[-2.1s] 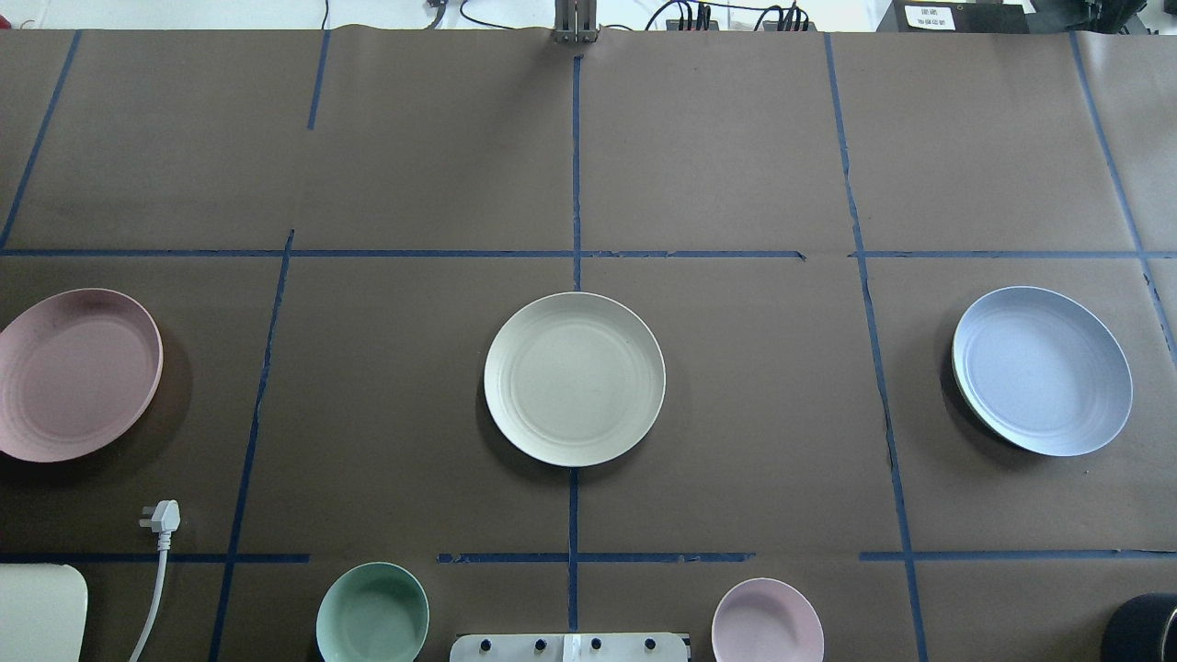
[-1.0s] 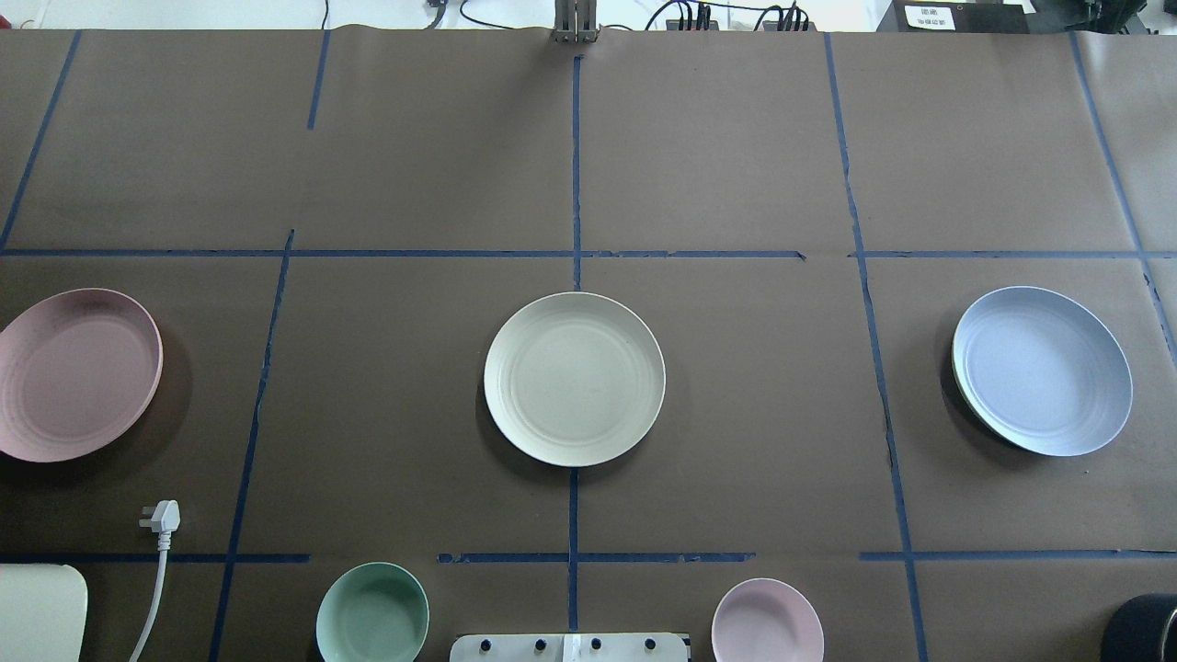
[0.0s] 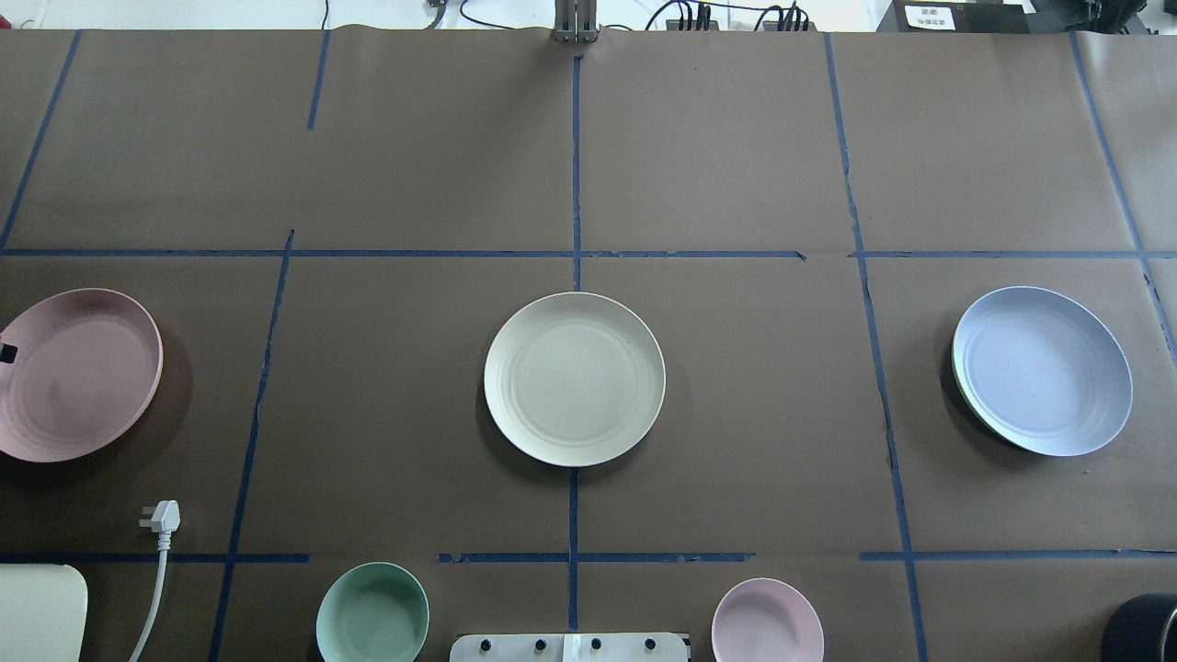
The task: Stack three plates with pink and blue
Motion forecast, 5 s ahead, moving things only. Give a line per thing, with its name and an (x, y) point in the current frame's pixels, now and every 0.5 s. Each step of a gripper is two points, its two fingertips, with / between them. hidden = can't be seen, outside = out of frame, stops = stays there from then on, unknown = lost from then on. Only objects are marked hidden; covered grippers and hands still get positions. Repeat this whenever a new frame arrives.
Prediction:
pink plate: (74, 373) (74, 373) (95, 375) (214, 318) (388, 320) (515, 365) (563, 390) (579, 381) stops
robot's left gripper: outside/(10, 353) outside/(6, 360) (13, 365)/(15, 365) (104, 313)/(106, 313) (293, 323)/(295, 322) (440, 387)/(443, 387) (477, 400)/(479, 400) (486, 390)/(488, 389) (455, 383)/(488, 379) (297, 310)/(370, 322) outside/(33, 280)

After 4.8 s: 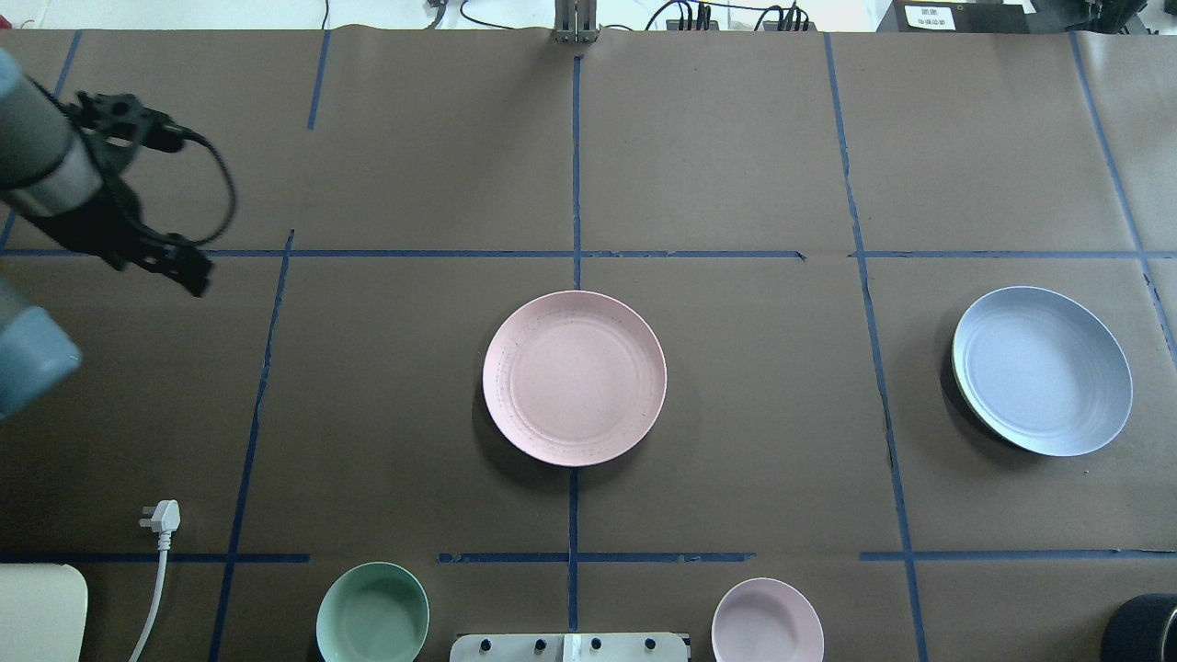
light blue plate: (1041, 370) (1041, 370) (1041, 370) (1041, 370) (1041, 370) (1028, 372) (1002, 378) (926, 316) (727, 292) (624, 333) (565, 358)
robot's left gripper: (130, 266)/(203, 290) outside outside outside outside stops
robot's right gripper: outside outside outside (1100, 353)/(1157, 354) (1080, 378)/(1128, 377) (1093, 382)/(1103, 382) (1076, 375)/(1080, 375) (972, 304)/(975, 305) (792, 294)/(794, 295) (670, 333)/(674, 334) (644, 365)/(648, 366)

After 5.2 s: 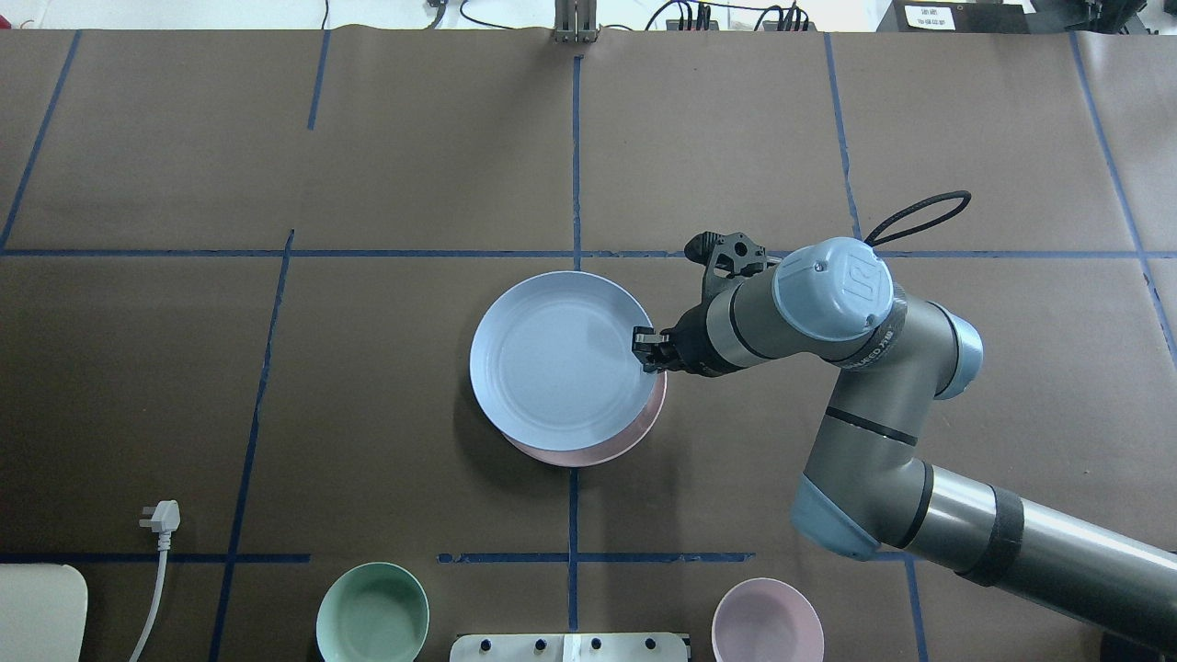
robot's right gripper: (645, 366)/(649, 367) (653, 369)/(659, 370) (649, 349)/(695, 359) (760, 264)/(824, 269) (1015, 240)/(1074, 226) outside outside stops

